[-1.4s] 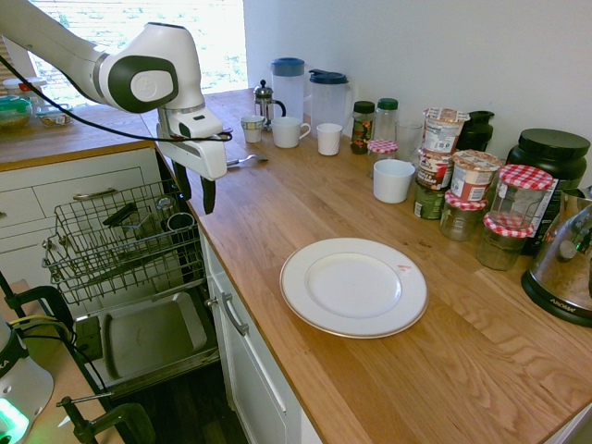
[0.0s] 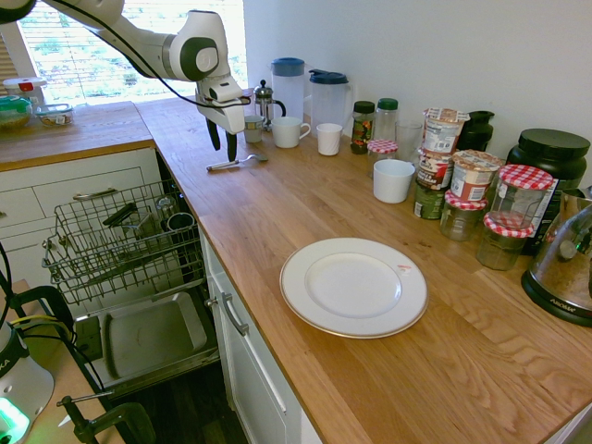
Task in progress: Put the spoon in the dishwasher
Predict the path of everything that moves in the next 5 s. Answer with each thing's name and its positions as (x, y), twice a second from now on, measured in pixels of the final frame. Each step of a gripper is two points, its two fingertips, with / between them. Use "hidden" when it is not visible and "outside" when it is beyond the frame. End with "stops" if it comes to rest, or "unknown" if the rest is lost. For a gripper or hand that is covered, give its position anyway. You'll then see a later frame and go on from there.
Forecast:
metal spoon: (238, 163) (238, 163) (238, 163) (238, 163) (238, 163) (238, 163) (248, 165) (236, 156) (218, 149) (197, 148) (158, 160)
gripper: (234, 160)/(221, 150) (243, 158)/(234, 148) (248, 163)/(241, 154) (249, 167)/(243, 158) (251, 167)/(245, 158) (252, 166)/(248, 160) (258, 165)/(257, 164) (257, 159)/(257, 159) (217, 146)/(217, 146) (210, 149)/(210, 149) (171, 158)/(171, 158)

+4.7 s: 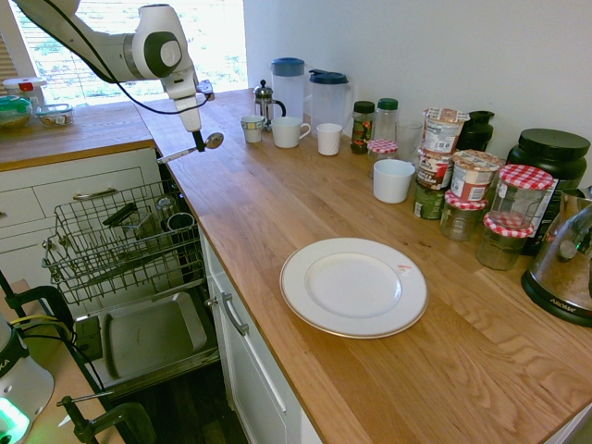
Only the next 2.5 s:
metal spoon: (191, 150) (133, 169) (104, 200) (105, 231) (116, 246) (117, 250)
gripper: (199, 151)/(199, 151) (144, 164)/(144, 164) (110, 197)/(110, 197) (117, 229)/(117, 229) (126, 244)/(126, 244) (125, 244)/(125, 243)

